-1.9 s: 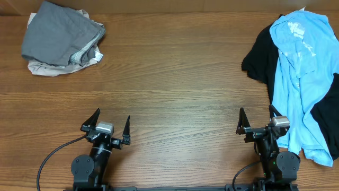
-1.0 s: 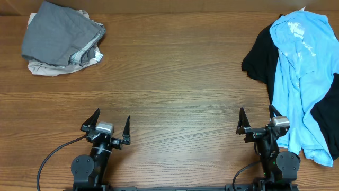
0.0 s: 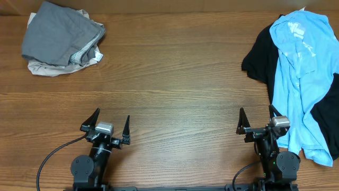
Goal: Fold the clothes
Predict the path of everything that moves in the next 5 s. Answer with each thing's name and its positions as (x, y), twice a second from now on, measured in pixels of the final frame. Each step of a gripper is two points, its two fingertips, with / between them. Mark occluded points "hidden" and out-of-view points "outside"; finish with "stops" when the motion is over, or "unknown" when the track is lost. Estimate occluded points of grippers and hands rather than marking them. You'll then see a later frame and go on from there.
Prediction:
robot's left gripper: (100, 110)/(128, 116) (99, 110)/(127, 116) (83, 92)/(116, 96) (100, 64)/(129, 69) (108, 58)/(133, 64) (133, 52)/(156, 64) (144, 54)/(166, 68) (143, 55)/(166, 69) (146, 62)/(167, 74) (148, 59)/(166, 69) (147, 34)/(170, 46)
robot's right gripper: (241, 109)/(269, 106) (242, 108)/(270, 103) (255, 102)/(289, 97) (256, 80)/(289, 79) (243, 63)/(271, 64) (272, 71)/(293, 82) (281, 98)/(296, 113) (282, 103)/(297, 118) (289, 113)/(301, 125) (289, 123)/(289, 123) (295, 79)/(295, 79)

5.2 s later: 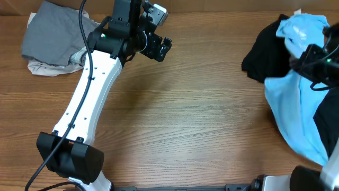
light blue t-shirt: (300, 86) (278, 89) (275, 97) (278, 101) (275, 104) (275, 105) (275, 105) (275, 105) (263, 99) (205, 67) (187, 56)
robot's left gripper: (147, 33)/(170, 46) (158, 36)/(180, 51) (195, 61)/(210, 78) (204, 59)/(219, 78) (212, 65)/(225, 82) (230, 85)/(242, 105) (230, 86)/(243, 104) (236, 86)/(248, 100) (244, 98)/(244, 99) (200, 32)/(200, 32) (211, 22)/(211, 22)
robot's right gripper: (293, 65)/(293, 65) (284, 94)/(284, 94) (292, 100)/(292, 100) (316, 125)/(316, 125) (295, 122)/(296, 124) (294, 119)/(297, 122) (292, 116)/(300, 124) (291, 115)/(300, 123) (291, 114)/(300, 123) (260, 94)/(269, 99) (232, 82)/(242, 84)

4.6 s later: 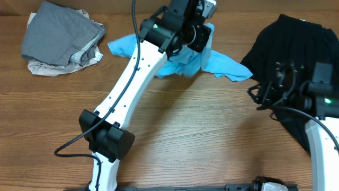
light blue t-shirt: (183, 55) (188, 56) (193, 57) (189, 53) (186, 52) (185, 51) (182, 50) (180, 51) (177, 52) (172, 53) (173, 53)
robot's left gripper: (205, 35)/(205, 35) (213, 15)/(213, 15) (209, 9)/(209, 9) outside outside outside outside outside outside (171, 0)/(171, 0) (171, 3)/(171, 3)
robot's right gripper: (247, 91)/(257, 95) (231, 83)/(241, 85) (228, 78)/(238, 81) (218, 80)/(230, 81) (205, 85)/(216, 87) (193, 81)/(204, 80) (184, 82)/(196, 79) (197, 81)/(197, 81) (205, 79)/(206, 79) (180, 70)/(191, 67) (175, 61)/(191, 56)

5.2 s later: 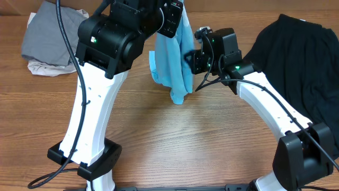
light blue t-shirt: (173, 53) (183, 46) (186, 59) (190, 72) (193, 85) (184, 79) (181, 77) stops
robot's left gripper: (171, 4)/(171, 4) outside outside (114, 2)/(114, 2) (110, 23)/(110, 23) (140, 13)/(140, 13) (138, 17)/(155, 23) (147, 24)/(165, 34) (162, 41)/(177, 51) (167, 50)/(170, 52) (159, 39)/(159, 39)
robot's right gripper: (185, 58)/(188, 57) (228, 41)/(228, 41) (249, 28)/(249, 28) (284, 37)/(284, 37) (295, 61)/(296, 61) (245, 34)/(246, 34) (210, 33)/(233, 32) (213, 42)/(234, 43) (213, 40)/(233, 42) (213, 40)/(233, 42) (208, 50)/(227, 53)

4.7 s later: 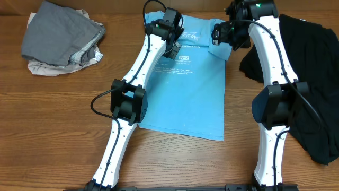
light blue t-shirt: (181, 76) (179, 74) (177, 73) (175, 71) (175, 71) (181, 65) (195, 49) (212, 29) (204, 42) (191, 10) (193, 15)
robot's left gripper: (168, 52)/(168, 52) (143, 13)/(143, 13) (124, 1)/(124, 1) (118, 1)/(118, 1) (118, 0)/(118, 0) (116, 3)/(116, 3) outside outside outside outside outside
robot's right gripper: (213, 43)/(233, 45) (196, 55)/(214, 58) (144, 82)/(163, 79) (127, 106)/(142, 103) (130, 118)/(136, 117) (167, 104)/(167, 104) (290, 23)/(290, 23) (331, 23)/(331, 23) outside outside outside

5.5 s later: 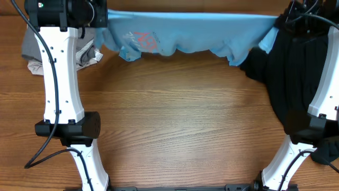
light blue t-shirt: (188, 34) (188, 48) (186, 65) (183, 85) (182, 88) (182, 90) stops
robot's left gripper: (99, 18)/(99, 18) (100, 40)/(100, 40) (101, 82)/(101, 82) (103, 116)/(103, 116) (112, 120)/(112, 120) (116, 135)/(116, 135) (110, 138)/(124, 133) (104, 74)/(127, 71) (115, 32)/(134, 33) (113, 42)/(130, 44) (116, 53)/(129, 56)
robot's right gripper: (276, 26)/(276, 26) (289, 43)/(289, 43) (271, 110)/(271, 110) (268, 133)/(268, 133) (255, 140)/(255, 140) (253, 142)/(253, 142) (251, 137)/(255, 142) (252, 95)/(267, 104) (240, 84)/(256, 90) (238, 86)/(255, 91) (238, 87)/(255, 92)

